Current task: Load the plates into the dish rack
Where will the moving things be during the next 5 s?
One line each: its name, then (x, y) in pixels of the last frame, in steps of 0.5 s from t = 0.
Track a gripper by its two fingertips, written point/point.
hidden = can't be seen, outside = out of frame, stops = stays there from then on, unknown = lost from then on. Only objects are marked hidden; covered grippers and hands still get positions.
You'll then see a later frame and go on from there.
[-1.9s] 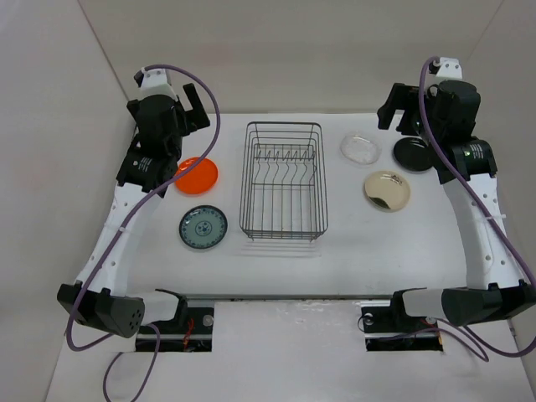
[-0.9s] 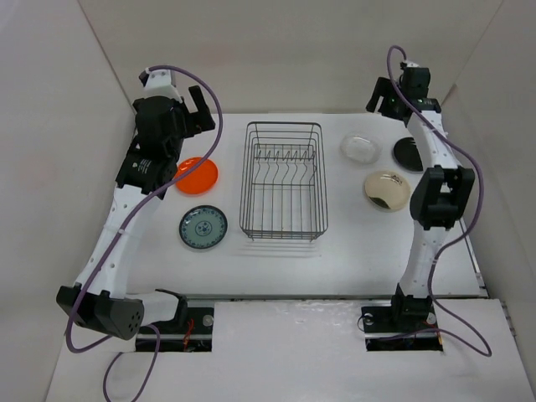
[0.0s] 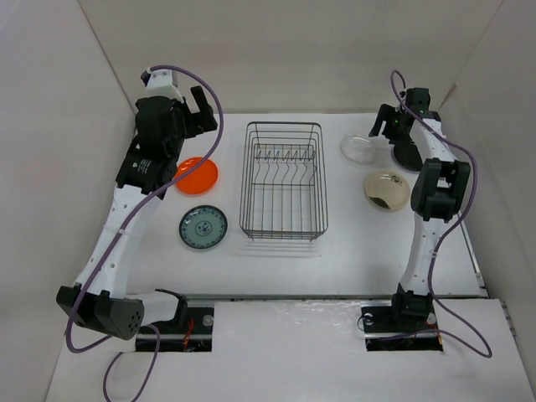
clear glass plate: (360, 149) (360, 149) (360, 149) (358, 140) (368, 108) (341, 131) (324, 145) (317, 152) stops
robot's left gripper: (175, 114)/(210, 107) (178, 116)/(211, 107) (180, 121)/(213, 113) (179, 121)/(211, 112) (175, 122)/(208, 111) (171, 123)/(204, 112) (171, 122)/(203, 110) (166, 122)/(198, 109) stops
robot's right gripper: (370, 136)/(388, 142) (369, 145)/(384, 150) (369, 148)/(380, 153) (374, 151)/(374, 151) (395, 101)/(395, 101) (366, 117)/(366, 117) (339, 135)/(339, 135) (333, 140)/(333, 140) stops

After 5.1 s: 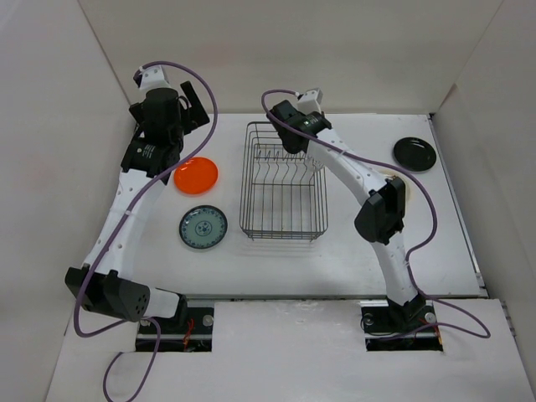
robot's left gripper: (164, 121)/(197, 107) (163, 120)/(196, 107) (163, 120)/(196, 107) (165, 121)/(198, 108) (177, 117)/(210, 107) (180, 117)/(213, 107) (180, 116)/(212, 106) (182, 119)/(213, 109) stops
robot's right gripper: (331, 140)/(331, 140) (328, 141)/(328, 141) (313, 148)/(330, 145) (333, 136)/(361, 138) (407, 167)/(424, 185) (417, 159)/(428, 179) (419, 156)/(428, 173) (420, 161)/(429, 176) (422, 163)/(427, 172) (426, 166)/(426, 166) (429, 160)/(429, 160)

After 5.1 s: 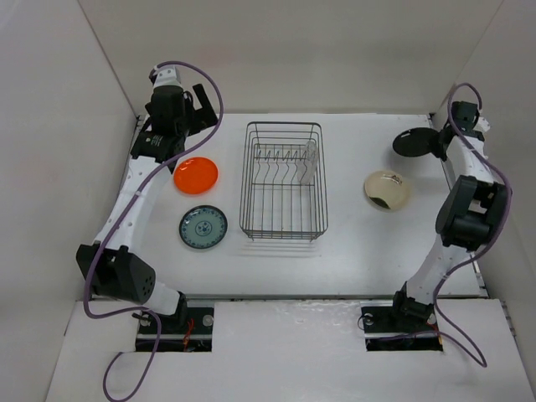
black plate: (416, 142) (380, 107) (334, 125) (306, 142) (303, 148) (302, 153) (300, 157) (299, 162) stops
robot's left gripper: (180, 122)/(211, 111) (182, 121)/(213, 111) (163, 122)/(194, 107) (153, 119)/(184, 102) (151, 116)/(182, 98) (151, 116)/(182, 98) (151, 116)/(183, 98) (150, 116)/(182, 98) (159, 113)/(190, 97) (177, 113)/(207, 101) (173, 112)/(204, 100)
robot's right gripper: (433, 151)/(433, 151) (405, 114)/(405, 114) (340, 124)/(340, 124) (327, 131)/(327, 131) (320, 140)/(320, 140) (319, 141)/(319, 141) (316, 143)/(318, 142) (309, 145)/(323, 144) (400, 179)/(418, 193) (394, 202)/(407, 218) (397, 196)/(404, 205)

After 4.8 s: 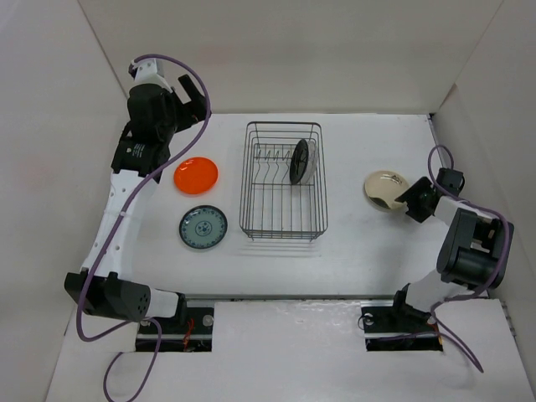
beige plate with dark patch: (387, 190) (384, 187) (381, 179) (362, 128) hidden hidden hidden hidden hidden (291, 162) (291, 162)
robot's left gripper: (175, 111)/(206, 100) (171, 112)/(202, 99) (171, 112)/(202, 99) (165, 113)/(196, 99) (162, 114)/(193, 99) (160, 115)/(191, 100) (160, 115)/(191, 100) (160, 115)/(191, 100) (159, 115)/(191, 99) (160, 115)/(191, 99) (162, 119)/(192, 103)
robot's right gripper: (396, 199)/(406, 211) (400, 200)/(401, 201) (402, 193)/(402, 193) (385, 127)/(385, 127) (338, 131)/(338, 131) (322, 135)/(322, 135) (310, 145)/(310, 145) (311, 143)/(311, 143) (307, 144)/(307, 144) (302, 148)/(305, 148) (291, 146)/(316, 144)

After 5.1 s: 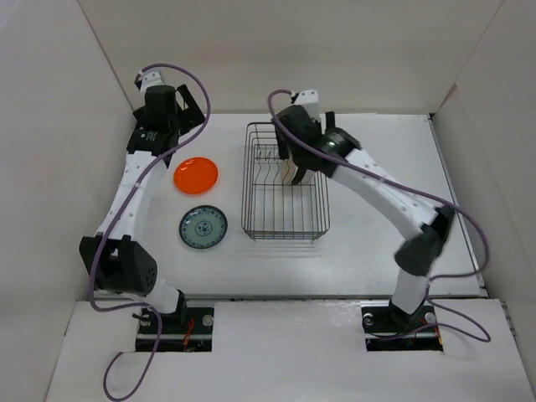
orange plate: (196, 175) (196, 175) (197, 174) (199, 172) (202, 140) (205, 108) (239, 123) (248, 125) (265, 116) hidden hidden
robot's left gripper: (167, 127)/(195, 113) (171, 188)/(190, 169) (184, 192)/(195, 177) (187, 189)/(189, 185) (188, 184)/(189, 183) (184, 119)/(185, 119) (214, 128)/(215, 128) (224, 131)/(226, 131) (175, 156)/(195, 138) (159, 164)/(179, 143) (159, 165)/(179, 144)
robot's right gripper: (293, 145)/(324, 141) (286, 150)/(315, 136) (291, 156)/(318, 140) (299, 149)/(327, 136) (302, 146)/(329, 135) (290, 140)/(310, 125) (275, 128)/(291, 117) (261, 131)/(261, 131) (281, 123)/(283, 123) (303, 146)/(304, 147) (294, 149)/(295, 149)

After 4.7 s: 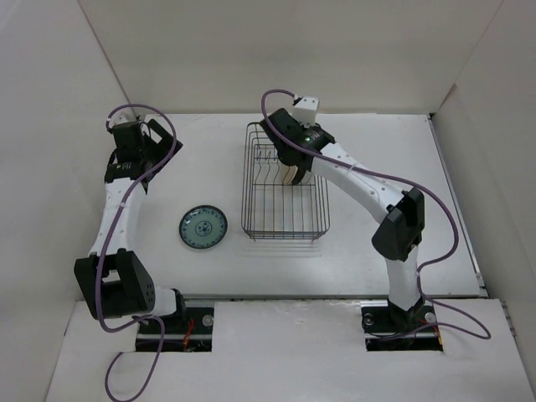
blue patterned plate: (203, 227) (203, 227) (203, 227) (203, 227) (203, 227) (205, 224) (206, 221) (204, 195) (215, 166) (231, 159) hidden
robot's left gripper: (159, 165)/(179, 144) (159, 165)/(179, 144) (158, 166)/(179, 145) (159, 206)/(178, 183) (180, 247)/(197, 223) (192, 246)/(198, 232) (197, 240)/(197, 238) (179, 202)/(180, 201) (200, 176)/(201, 176) (208, 170)/(209, 170) (181, 180)/(200, 166)
robot's right gripper: (302, 145)/(303, 145) (290, 154)/(292, 154) (279, 158)/(296, 159) (275, 125)/(305, 127) (263, 141)/(293, 134) (273, 134)/(304, 125) (279, 139)/(309, 129) (274, 146)/(300, 134) (254, 144)/(270, 130) (245, 153)/(246, 153) (261, 127)/(261, 127)

